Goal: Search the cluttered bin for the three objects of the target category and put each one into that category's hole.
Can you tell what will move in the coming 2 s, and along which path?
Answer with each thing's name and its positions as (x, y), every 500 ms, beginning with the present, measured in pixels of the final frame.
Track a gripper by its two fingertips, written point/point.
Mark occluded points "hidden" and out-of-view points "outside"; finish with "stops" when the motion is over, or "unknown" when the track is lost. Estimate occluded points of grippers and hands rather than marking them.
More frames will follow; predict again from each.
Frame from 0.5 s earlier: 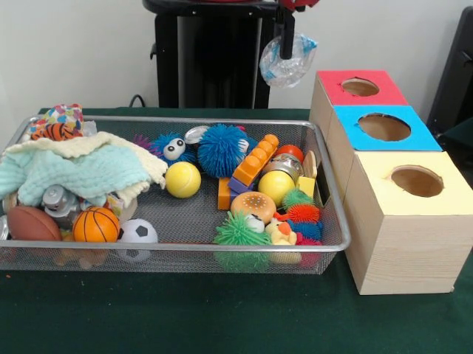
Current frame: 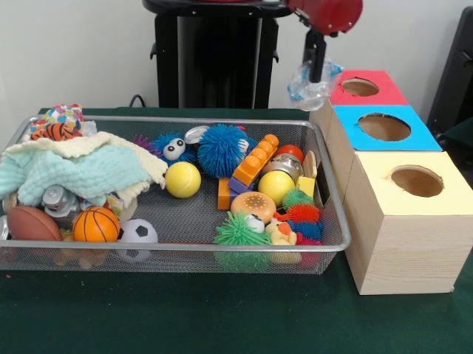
crumpled clear plastic bottle: (313, 86) (332, 86) (340, 88) (352, 91) (363, 96)
gripper: (310, 76)/(308, 75) (331, 77)/(330, 76) (333, 79)/(332, 78) (346, 83)/(345, 82) (360, 90)/(359, 89)

